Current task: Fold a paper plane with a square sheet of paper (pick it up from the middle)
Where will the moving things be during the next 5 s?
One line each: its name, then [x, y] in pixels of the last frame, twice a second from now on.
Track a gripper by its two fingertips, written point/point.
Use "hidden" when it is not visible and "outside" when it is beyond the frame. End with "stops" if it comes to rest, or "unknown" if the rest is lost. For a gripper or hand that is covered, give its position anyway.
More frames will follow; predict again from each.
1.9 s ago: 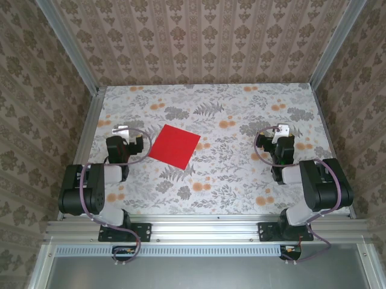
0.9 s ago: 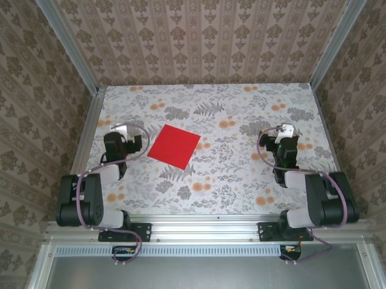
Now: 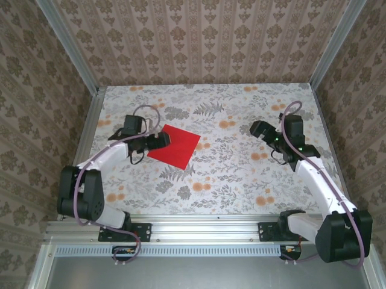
red square paper sheet: [174, 146] [174, 146] [175, 146] [179, 146] [182, 145] [198, 151] [212, 155] stops
robot's left gripper: [149, 145]/[166, 141] [154, 157]/[169, 152] [158, 159]/[173, 154] [174, 163]/[190, 158] [141, 154]/[156, 143] [135, 163]/[152, 150] [137, 163]/[152, 150] [138, 164]/[154, 150] stops
robot's right gripper: [253, 127]/[270, 138] [238, 135]/[255, 144] [236, 136]/[253, 145] [226, 146]/[244, 153] [182, 151]/[198, 152] [183, 153]/[200, 155] [211, 165]/[230, 163] [203, 148]/[223, 150] [204, 152]/[223, 155] [203, 153]/[221, 156] [205, 154]/[220, 156]

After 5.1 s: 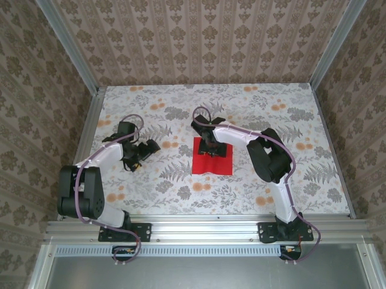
red square paper sheet: [212, 156] [204, 153] [195, 148] [200, 155] [203, 155] [203, 155] [203, 156] stops
robot's left gripper: [141, 165]/[156, 151] [147, 163]/[161, 151] [166, 153]/[176, 145] [177, 157]/[186, 152] [191, 158]/[195, 156] [196, 160]/[198, 159] [195, 162]/[196, 161] [195, 162]/[197, 161] [191, 159]/[196, 158] [185, 156]/[191, 154] [185, 156]/[191, 154]
robot's right gripper: [205, 154]/[219, 156] [201, 151]/[207, 152] [196, 145]/[200, 148] [203, 152]/[208, 155] [205, 152]/[210, 155] [205, 153]/[210, 156] [207, 154]/[216, 157] [205, 154]/[215, 155] [208, 156]/[216, 156] stops

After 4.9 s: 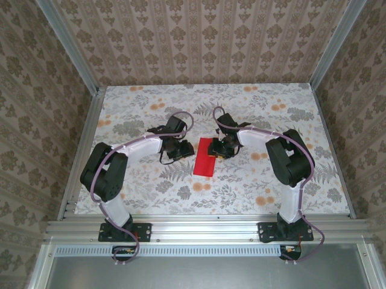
robot's left gripper: [185, 156]/[191, 154] [185, 156]/[191, 154] [184, 156]/[190, 154] [184, 156]/[190, 154] [185, 156]/[191, 154] [193, 155]/[197, 154] [195, 159]/[199, 157] [197, 160]/[200, 159] stops

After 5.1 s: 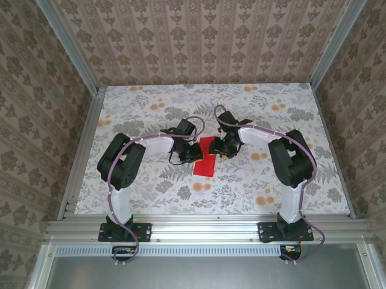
robot's right gripper: [211, 154]/[221, 156] [210, 149]/[213, 150] [210, 157]/[213, 158] [214, 158]/[217, 159] [211, 166]/[214, 167] [208, 169]/[211, 170] [209, 173]/[212, 174] [212, 175]/[214, 176] [213, 154]/[215, 155] [214, 150]/[216, 151] [215, 147]/[217, 148]

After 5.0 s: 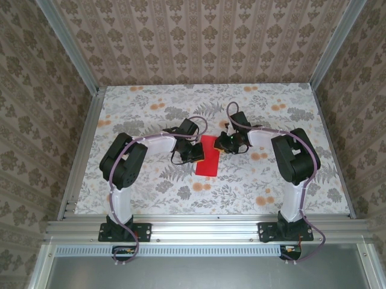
red square paper sheet: [209, 156] [209, 157] [209, 157] [208, 157] [203, 160] [198, 164] [199, 163] [200, 163] [197, 164] [194, 165] [194, 165]
robot's left gripper: [201, 161]/[202, 160] [201, 161]/[202, 160] [201, 160]/[202, 160] [201, 160]/[202, 160] [192, 149]/[195, 149] [193, 144]/[196, 142] [204, 141]/[207, 140] [203, 144]/[205, 143] [195, 147]/[197, 146] [198, 143]/[199, 142] [202, 145]/[203, 144]
robot's right gripper: [215, 147]/[217, 148] [214, 142]/[217, 143] [216, 137]/[219, 139] [211, 150]/[214, 151] [204, 156]/[207, 156] [202, 150]/[205, 151] [211, 155]/[214, 156] [208, 154]/[211, 155] [199, 150]/[202, 151] [203, 146]/[205, 146] [207, 151]/[210, 152]

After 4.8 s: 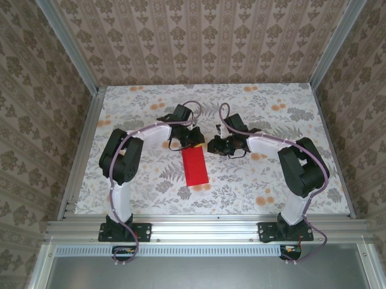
robot's left gripper: [202, 144]/[203, 143] [201, 146]/[202, 146] [201, 147]/[202, 147] [201, 147]/[202, 147] [201, 147]/[202, 147] [201, 147]/[201, 147] [201, 147]/[201, 147] [201, 147]/[202, 147] [201, 147]/[202, 147] [201, 147]/[202, 147] [195, 140]/[204, 136]
robot's right gripper: [207, 150]/[210, 151] [206, 152]/[208, 152] [200, 155]/[202, 155] [200, 158]/[201, 158] [200, 161]/[201, 162] [201, 171]/[203, 171] [205, 184]/[206, 184] [202, 165]/[203, 166] [197, 164]/[199, 165] [205, 182]/[207, 183] [208, 160]/[216, 162]

